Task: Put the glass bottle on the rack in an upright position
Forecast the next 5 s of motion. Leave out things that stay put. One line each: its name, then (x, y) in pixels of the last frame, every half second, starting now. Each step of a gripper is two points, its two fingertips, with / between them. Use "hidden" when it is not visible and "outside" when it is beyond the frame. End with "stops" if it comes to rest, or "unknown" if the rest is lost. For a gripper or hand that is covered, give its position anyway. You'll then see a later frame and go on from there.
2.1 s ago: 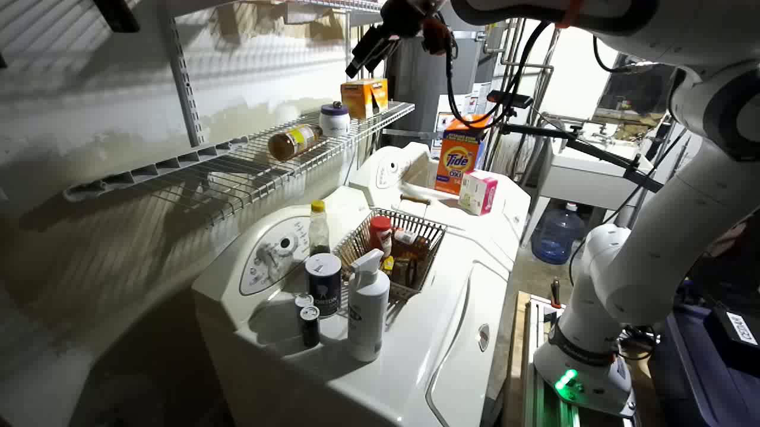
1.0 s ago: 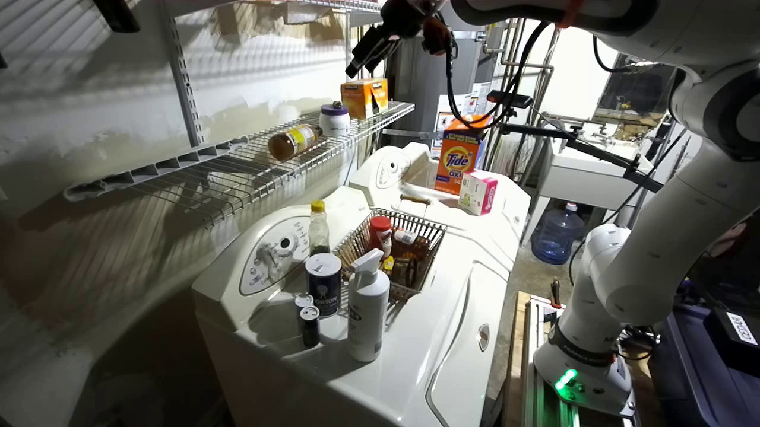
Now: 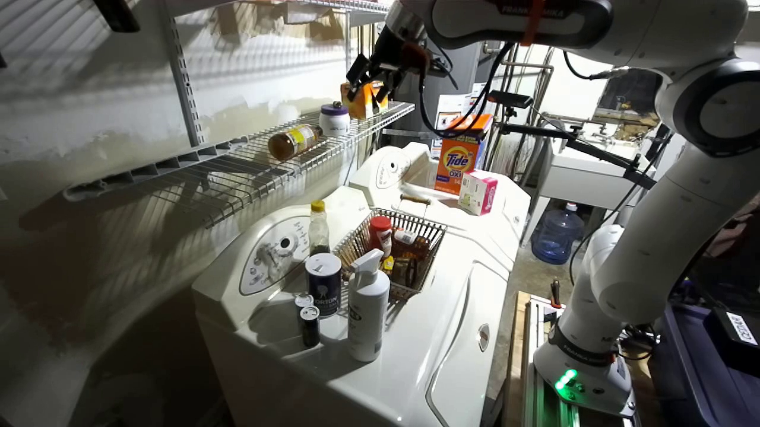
gripper: (377, 101)/(351, 100) (374, 119)/(344, 113) (371, 124)/(340, 117) (345, 137)/(315, 125) (330, 131)/(303, 114) (329, 130)/(304, 112) (328, 134)/(304, 116) (325, 137)/(309, 126) (319, 137)/(310, 130) (314, 130)/(305, 123) (301, 113)/(291, 106)

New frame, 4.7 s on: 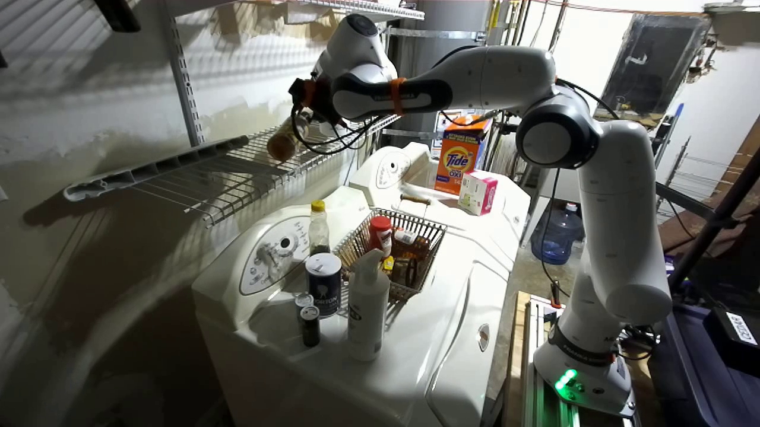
glass bottle of amber liquid: (289, 136) (283, 128) (281, 123) (280, 120) (278, 119) (277, 120) stops
gripper: (308, 122)/(299, 115) (297, 104)/(287, 97) (293, 93)/(282, 87) (288, 88)/(277, 83) (282, 86)/(271, 82) (281, 85)/(270, 81) (278, 85)/(267, 83) (275, 85)/(264, 84) (282, 79)/(258, 76) (307, 104)/(281, 101) (323, 125)/(299, 121)

